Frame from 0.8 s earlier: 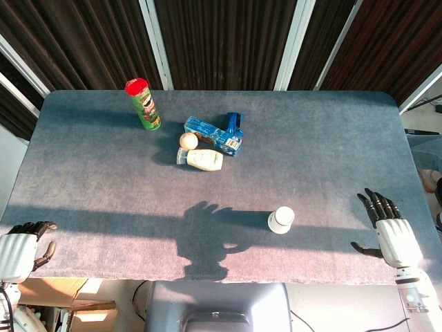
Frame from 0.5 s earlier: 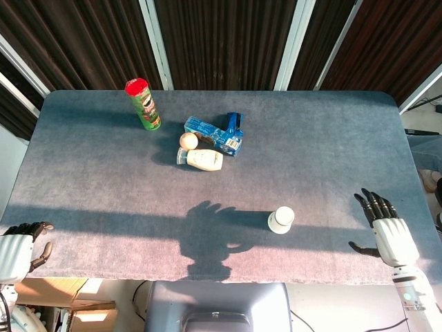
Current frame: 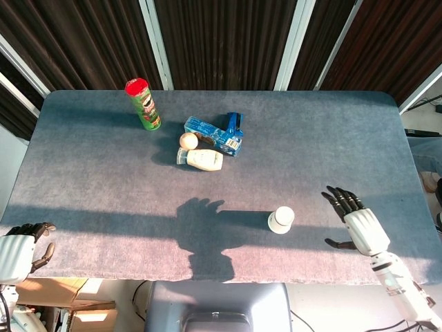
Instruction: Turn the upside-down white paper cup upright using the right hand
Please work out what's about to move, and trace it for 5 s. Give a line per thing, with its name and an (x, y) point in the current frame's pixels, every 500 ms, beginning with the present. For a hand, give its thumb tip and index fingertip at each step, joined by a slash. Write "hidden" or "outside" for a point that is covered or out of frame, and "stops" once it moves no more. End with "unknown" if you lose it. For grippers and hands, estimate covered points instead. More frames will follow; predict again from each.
white paper cup: (281, 220) (281, 220) (281, 220) (281, 220) (282, 218) (277, 220) (275, 226) (278, 228) (282, 225) stops
right robot hand: (325, 240)/(322, 193) (300, 240)/(289, 199) (282, 230)/(271, 201) (281, 226)/(272, 207) (282, 221)/(275, 208) (280, 223)/(274, 210) (280, 227)/(270, 216) (286, 232)/(272, 216) (293, 237)/(278, 207) (294, 238)/(277, 206) (286, 238)/(272, 212)

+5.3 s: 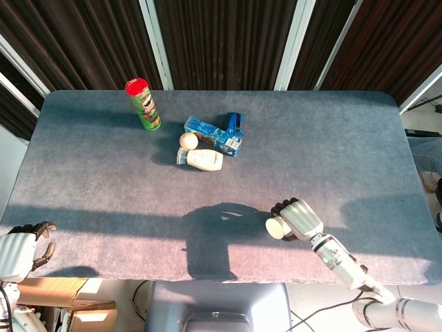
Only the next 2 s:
white paper cup: (282, 225) (275, 230) (277, 233) (282, 231) (282, 231)
right robot hand: (283, 238)/(271, 213) (276, 243)/(267, 219) (277, 245)/(266, 218) (285, 244)/(270, 208) (291, 243)/(275, 205)

